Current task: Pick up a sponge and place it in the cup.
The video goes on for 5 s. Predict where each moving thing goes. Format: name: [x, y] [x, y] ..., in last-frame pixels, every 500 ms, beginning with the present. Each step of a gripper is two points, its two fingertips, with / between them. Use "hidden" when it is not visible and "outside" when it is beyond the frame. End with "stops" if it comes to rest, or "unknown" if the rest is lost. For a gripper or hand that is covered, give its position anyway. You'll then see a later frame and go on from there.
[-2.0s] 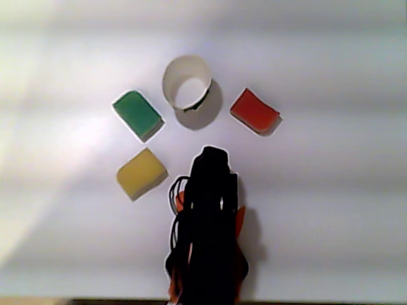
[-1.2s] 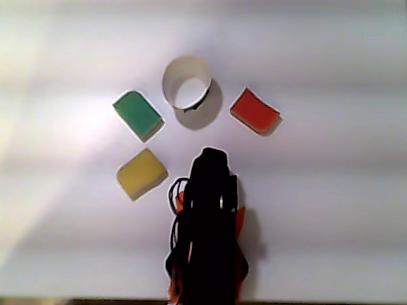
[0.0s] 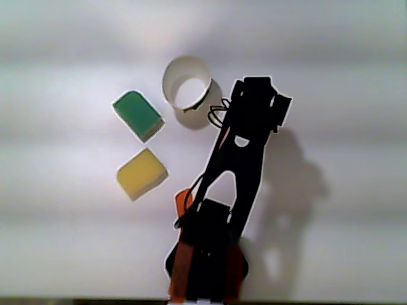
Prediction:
red sponge: hidden [255, 111] [255, 111] hidden [255, 111] hidden hidden hidden [220, 85] [177, 76] [184, 72]
black robot gripper: [248, 110]/[247, 115] [256, 107]/[255, 112] [256, 98]/[252, 114] [259, 89]/[250, 120] [257, 92]/[249, 122] [256, 100]/[250, 121] [255, 109]/[251, 121] [252, 104]/[249, 116] [222, 79]/[221, 91] [182, 69]/[183, 82] [189, 65]/[190, 78]

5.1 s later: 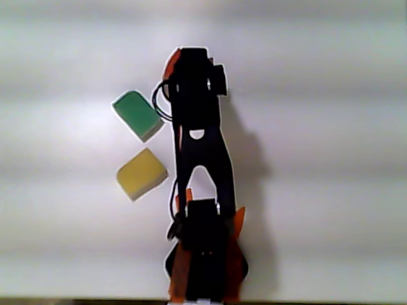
black robot gripper: [193, 65]/[194, 78] [195, 42]/[196, 84] [197, 58]/[198, 88] [200, 75]/[200, 91] [200, 90]/[201, 98] [205, 107]/[205, 113] [213, 134]/[212, 140] [214, 156]/[213, 161] [214, 158]/[214, 163] stops

